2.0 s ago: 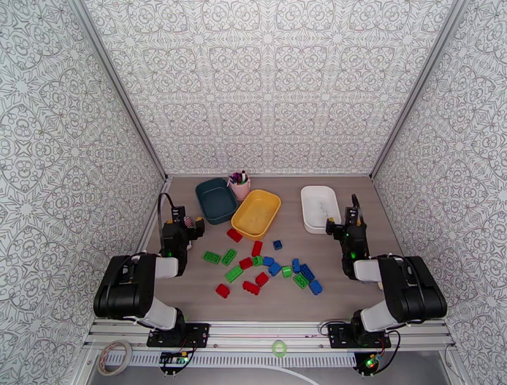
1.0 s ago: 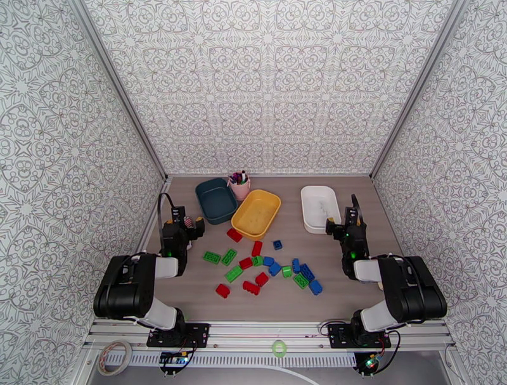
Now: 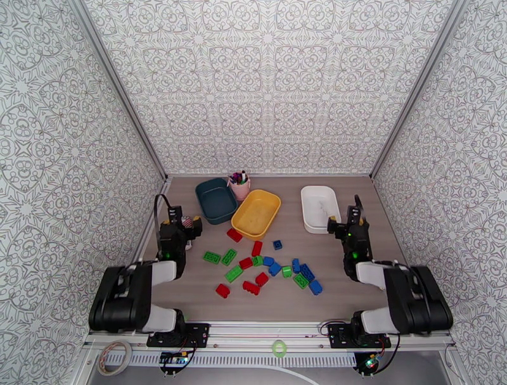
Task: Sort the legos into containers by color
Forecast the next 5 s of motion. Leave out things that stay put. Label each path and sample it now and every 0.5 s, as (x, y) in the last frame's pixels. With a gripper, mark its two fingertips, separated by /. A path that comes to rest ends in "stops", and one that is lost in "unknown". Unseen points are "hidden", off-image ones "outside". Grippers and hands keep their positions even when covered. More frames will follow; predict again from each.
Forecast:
green lego brick: (212, 257) (212, 257) (212, 257) (212, 257) (212, 257) (212, 257) (211, 249) (208, 221) (214, 202) (220, 207) (220, 207)
left gripper: (166, 221)/(197, 217) (164, 211)/(190, 196) (198, 247)/(222, 233) (201, 274)/(217, 255) (204, 265)/(217, 246) (207, 265)/(219, 246) (207, 254)/(213, 243) (203, 226)/(210, 215) (202, 205)/(213, 191) (200, 219)/(220, 201) (204, 247)/(230, 234)
right gripper: (332, 217)/(362, 221) (351, 203)/(376, 214) (318, 241)/(343, 253) (295, 248)/(322, 250) (297, 237)/(324, 238) (295, 236)/(322, 237) (285, 232)/(312, 233) (269, 222)/(296, 223) (264, 217)/(291, 218) (270, 228)/(297, 229) (274, 243)/(301, 245)

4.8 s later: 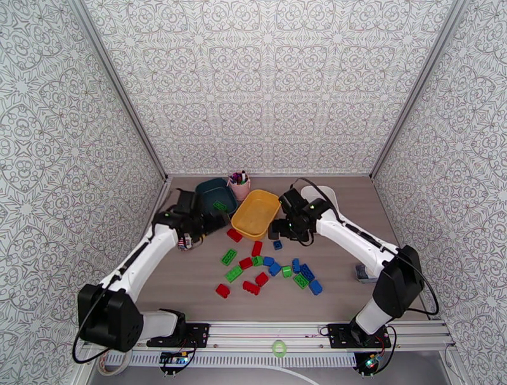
green lego brick: (229, 257) hidden hidden (227, 258) (227, 255) (217, 236) (213, 213) stops
left gripper: (202, 238)/(227, 220) (207, 261)/(234, 256) (212, 262)/(236, 261) (217, 258)/(234, 259) (219, 254)/(233, 255) (210, 237)/(223, 234) (204, 215)/(218, 207) (203, 209)/(223, 198) (212, 235)/(239, 231) (218, 267)/(245, 271) (216, 274)/(241, 278)
right gripper: (273, 236)/(300, 238) (275, 255)/(302, 256) (267, 263)/(294, 264) (266, 265)/(293, 265) (265, 261)/(292, 262) (255, 244)/(281, 244) (245, 230)/(271, 231) (252, 226)/(278, 228) (267, 240)/(293, 242) (279, 260)/(305, 263) (282, 268)/(308, 271)

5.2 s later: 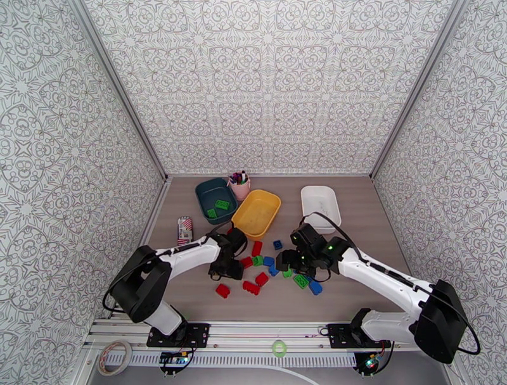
long light green lego brick: hidden (232, 270) (233, 267) (226, 250) (218, 228) hidden hidden hidden (219, 212) stops
left gripper: (215, 273)/(239, 276) (225, 268)/(239, 270) (226, 265)/(240, 267) (219, 251)/(232, 247) (211, 230)/(223, 222) (215, 231)/(233, 223) (220, 233)/(242, 225) (226, 238)/(253, 229) (237, 250)/(262, 242) (236, 249)/(260, 240) (234, 249)/(257, 238)
right gripper: (281, 268)/(308, 271) (280, 265)/(307, 269) (277, 265)/(303, 268) (253, 247)/(279, 250) (239, 231)/(263, 235) (256, 243)/(280, 246) (272, 255)/(298, 258) (287, 272)/(313, 274) (294, 295)/(321, 298) (290, 290)/(318, 292) (292, 282)/(316, 283)

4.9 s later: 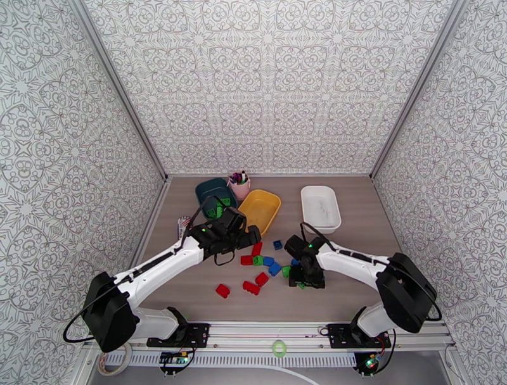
green lego brick: (300, 280) (300, 280) (299, 280) (282, 259) (248, 226) (226, 200) (221, 204) stops
left gripper: (234, 249)/(257, 238) (233, 249)/(256, 237) (230, 248)/(254, 235) (220, 238)/(240, 219) (209, 223)/(222, 198) (205, 221)/(216, 195) (201, 225)/(214, 198) (212, 233)/(231, 212) (227, 251)/(250, 238) (231, 264)/(254, 252) (228, 267)/(250, 254)
right gripper: (292, 283)/(317, 284) (292, 281)/(311, 282) (292, 280)/(307, 280) (276, 257)/(290, 260) (245, 221)/(254, 228) (224, 194)/(233, 202) (219, 188)/(230, 200) (245, 204)/(261, 216) (274, 247)/(297, 252) (284, 275)/(308, 276) (283, 278)/(302, 277)

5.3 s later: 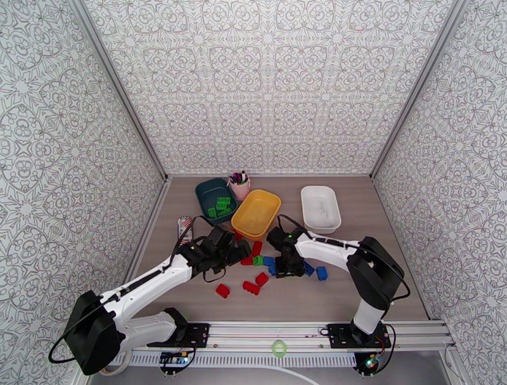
small green lego brick: (288, 272) (288, 270) (274, 257) (242, 227) (216, 196) (212, 194) stops
left gripper: (227, 267)/(249, 253) (224, 263)/(246, 247) (220, 251)/(238, 230) (213, 223)/(223, 196) (205, 219)/(213, 193) (210, 235)/(227, 214) (219, 253)/(245, 241) (233, 268)/(259, 265) (241, 268)/(263, 267) (247, 263)/(266, 262) (252, 262)/(265, 260)
right gripper: (281, 273)/(296, 273) (281, 270)/(295, 270) (269, 255)/(281, 256) (238, 222)/(248, 228) (217, 188)/(227, 199) (239, 193)/(254, 205) (271, 213)/(288, 224) (294, 237)/(311, 247) (298, 242)/(315, 253) stops

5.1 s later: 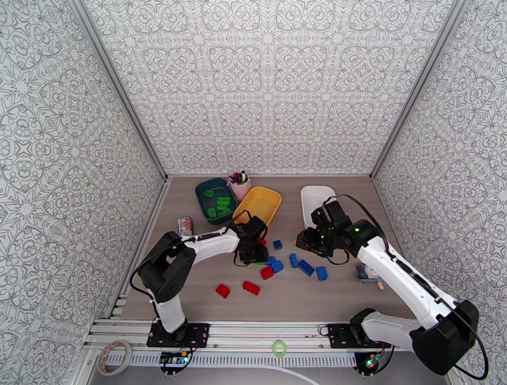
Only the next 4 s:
small green lego brick: (260, 261) hidden (212, 211) (214, 208) stops
left gripper: (253, 261)/(265, 260) (248, 251)/(260, 248) (222, 227)/(234, 221) (206, 207)/(223, 197) (223, 222)/(246, 215) (243, 245)/(271, 241) (248, 251)/(275, 246) (245, 255)/(271, 249) (241, 259)/(267, 253)
right gripper: (299, 243)/(316, 254) (295, 241)/(312, 252) (288, 233)/(303, 243) (284, 227)/(300, 237) (290, 238)/(307, 248) (296, 251)/(314, 261) (295, 257)/(312, 263) (291, 256)/(307, 261) (287, 256)/(302, 258)

